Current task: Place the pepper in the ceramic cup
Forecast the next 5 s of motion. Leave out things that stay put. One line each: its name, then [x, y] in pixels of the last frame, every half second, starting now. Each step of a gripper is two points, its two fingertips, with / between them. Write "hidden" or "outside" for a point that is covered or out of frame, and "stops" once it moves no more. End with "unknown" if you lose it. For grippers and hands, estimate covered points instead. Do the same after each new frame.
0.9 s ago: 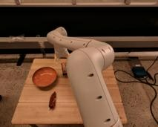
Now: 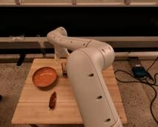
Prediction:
dark red dried pepper: [53, 101] [53, 101] [53, 101] [53, 101] [53, 101] [53, 101] [53, 101] [55, 100] [59, 100] [59, 100] [61, 97]
robot's right gripper: [56, 64]/[70, 60] [56, 64]/[70, 60] [56, 64]/[70, 60] [56, 64]/[70, 60] [50, 74]/[65, 67] [48, 88]/[64, 82] [49, 97]/[64, 91] [51, 98]/[62, 93] [55, 97]/[57, 96] [56, 97]/[57, 96] [57, 94]/[58, 93]

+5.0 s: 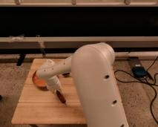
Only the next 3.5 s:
dark red dried pepper: [61, 97] [62, 85] [66, 76] [70, 66] [72, 62] [75, 64] [76, 66] [77, 72]
robot's right gripper: [57, 94]/[58, 93] [57, 83]/[58, 82] [60, 68]/[61, 68] [65, 59]/[66, 58] [67, 59]/[69, 58] [66, 61]/[76, 58] [66, 62]/[79, 58] [66, 62]/[80, 58]

